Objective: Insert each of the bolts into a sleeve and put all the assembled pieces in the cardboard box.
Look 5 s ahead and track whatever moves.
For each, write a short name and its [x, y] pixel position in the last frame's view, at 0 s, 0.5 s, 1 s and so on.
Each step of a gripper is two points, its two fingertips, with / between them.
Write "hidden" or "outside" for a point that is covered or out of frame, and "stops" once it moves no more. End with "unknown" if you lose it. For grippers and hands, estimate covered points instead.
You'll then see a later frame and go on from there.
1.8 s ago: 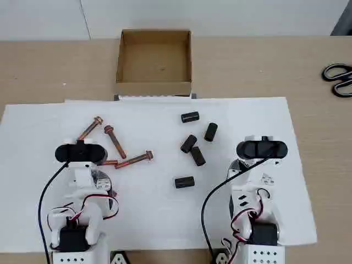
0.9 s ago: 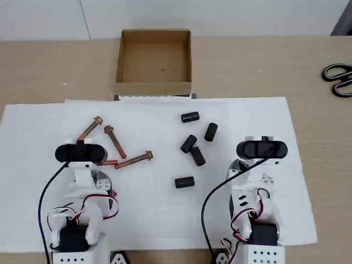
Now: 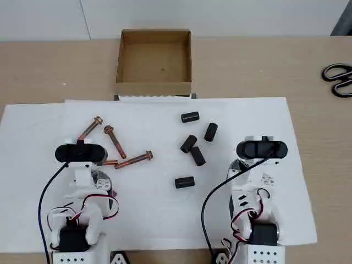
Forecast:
left gripper: [97, 150]/[103, 150] [97, 150]/[103, 150] [83, 143]/[89, 142] [75, 138]/[81, 138] [75, 132]/[83, 132] [83, 129]/[93, 130] [84, 135]/[98, 136] [84, 135]/[98, 136] [84, 135]/[98, 136] [84, 135]/[98, 136] [89, 135]/[104, 136]
right gripper: [239, 148]/[245, 148] [239, 148]/[245, 148] [239, 148]/[245, 148] [242, 147]/[249, 147] [245, 144]/[252, 143] [232, 136]/[242, 136] [197, 126]/[214, 125] [199, 127]/[217, 128] [201, 129]/[218, 131] [204, 130]/[216, 133] [203, 127]/[215, 130]

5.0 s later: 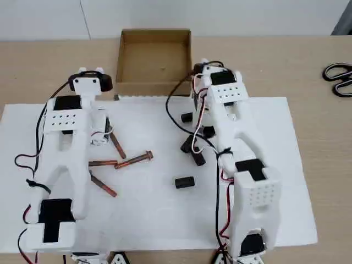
copper-colored bolt: hidden [87, 131] [87, 131] [87, 131] [86, 131] [88, 131] [101, 115] [116, 127] [117, 128] [121, 134] [128, 139]
black cylindrical sleeve: [209, 129] [245, 123] [257, 135] [265, 142] [265, 142] [264, 142] hidden hidden hidden hidden hidden
left gripper: [89, 135]/[104, 136] [90, 118]/[103, 125] [86, 118]/[100, 126] [83, 119]/[96, 128] [83, 123]/[93, 130] [88, 126]/[94, 132] [100, 111]/[106, 116] [114, 123]/[122, 126] [113, 126]/[123, 128] [114, 130]/[124, 128] [120, 134]/[130, 131]
right gripper: [203, 127]/[215, 130] [239, 121]/[251, 124] [251, 132]/[263, 136] [259, 139]/[271, 144] [259, 139]/[271, 144] [258, 138]/[270, 143] [239, 131]/[252, 132] [227, 143]/[240, 143] [197, 157]/[209, 152] [171, 163]/[182, 156] [151, 169]/[161, 160]

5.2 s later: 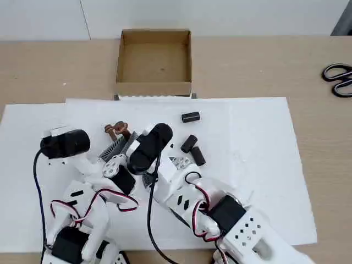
copper-colored bolt: [131, 141] [134, 142] hidden hidden hidden hidden hidden [181, 73] hidden hidden [184, 61]
black cylindrical sleeve: hidden hidden hidden hidden hidden hidden hidden [183, 76] hidden hidden [184, 64]
left gripper: [124, 136]/[134, 133] [127, 137]/[136, 134] [130, 144]/[140, 141] [133, 152]/[144, 149] [129, 150]/[149, 163] [116, 146]/[124, 148] [111, 151]/[117, 151] [109, 157]/[115, 158] stops
right gripper: [144, 172]/[154, 163] [145, 169]/[154, 160] [144, 169]/[154, 160] [144, 168]/[154, 160] [147, 165]/[157, 156] [164, 148]/[174, 141] [172, 112]/[183, 106] [175, 77]/[186, 71] [168, 66]/[178, 55] [171, 70]/[182, 49] [175, 85]/[193, 67]

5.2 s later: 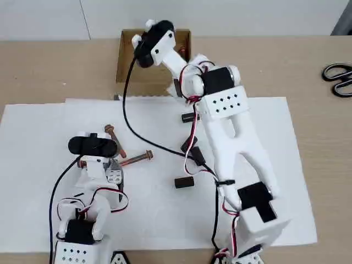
left gripper: [109, 157]/[115, 158] [109, 157]/[115, 158] [109, 157]/[115, 158] [109, 157]/[115, 158] [109, 157]/[115, 158] [109, 157]/[115, 158] [109, 157]/[115, 158] [106, 148]/[113, 149] [102, 131]/[109, 133] [117, 139]/[123, 146] [131, 146]/[137, 159]
right gripper: [177, 91]/[197, 74] [182, 126]/[200, 118] [185, 144]/[202, 138] [187, 155]/[204, 149] [190, 158]/[205, 152] [191, 154]/[203, 149] [189, 143]/[201, 139] [201, 128]/[214, 123] [219, 117]/[232, 112] [219, 120]/[231, 116] [218, 124]/[231, 120]

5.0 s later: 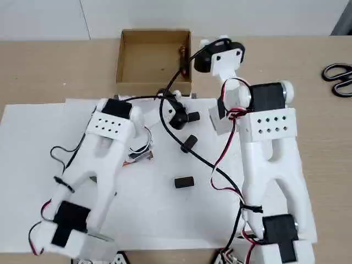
copper-colored bolt: [134, 160] [134, 160] [134, 159] [131, 133] [125, 118] [112, 144] [118, 145] [129, 144] [140, 149] [144, 155] [152, 164]
black cylindrical sleeve: hidden hidden hidden hidden [224, 127] [219, 153] [192, 156] [164, 170] [159, 171] stops
left gripper: [131, 146]/[137, 159] [133, 151]/[138, 162] [136, 155]/[139, 162] [131, 128]/[137, 133] [124, 111]/[133, 114] [111, 135]/[123, 135] [111, 140]/[124, 137] [118, 140]/[129, 134] [128, 144]/[140, 138] [135, 152]/[147, 147] [145, 162]/[159, 161]
right gripper: [218, 124]/[231, 120] [218, 126]/[231, 122] [218, 126]/[231, 122] [219, 125]/[231, 119] [218, 131]/[231, 124] [213, 157]/[226, 150] [186, 160]/[198, 151] [158, 175]/[170, 165] [153, 175]/[166, 164] stops

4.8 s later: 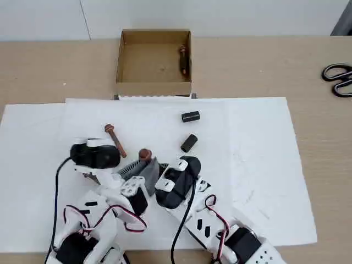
copper-colored bolt: [150, 162] [155, 167] [153, 164] [158, 170] [195, 143] [206, 107] [190, 73] hidden hidden hidden hidden
black cylindrical sleeve: [159, 171] [158, 171] [158, 170] [160, 173] [196, 147] [207, 110] [193, 76] hidden hidden hidden hidden
left gripper: [144, 161]/[155, 157] [147, 165]/[164, 166] [140, 158]/[164, 171] [136, 152]/[146, 153] [114, 151]/[120, 152] [109, 156]/[115, 157] [109, 156]/[115, 157] [109, 156]/[115, 157] [109, 156]/[115, 157] [106, 155]/[112, 155] [100, 151]/[106, 152]
right gripper: [153, 175]/[166, 165] [152, 175]/[164, 166] [152, 175]/[165, 164] [154, 177]/[166, 166] [189, 149]/[202, 142] [200, 112]/[213, 107] [184, 79]/[196, 72] [177, 75]/[190, 65] [170, 72]/[184, 59] [171, 82]/[185, 69] [182, 113]/[197, 103]

